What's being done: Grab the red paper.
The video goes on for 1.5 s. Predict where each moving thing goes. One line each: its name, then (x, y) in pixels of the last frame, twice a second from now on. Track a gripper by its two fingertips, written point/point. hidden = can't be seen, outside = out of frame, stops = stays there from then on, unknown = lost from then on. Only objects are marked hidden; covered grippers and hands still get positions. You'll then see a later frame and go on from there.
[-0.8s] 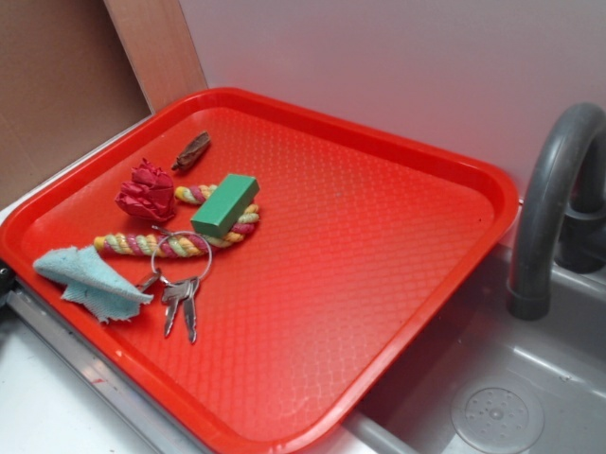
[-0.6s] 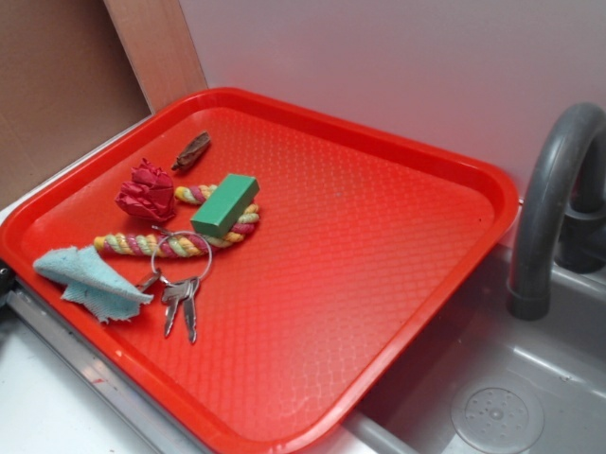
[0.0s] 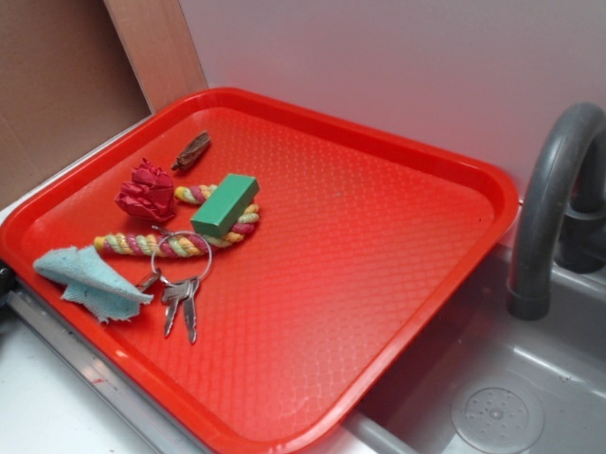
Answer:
robot's right gripper: outside (46, 69)/(88, 79) (125, 143)/(168, 160) (125, 175)/(165, 198)

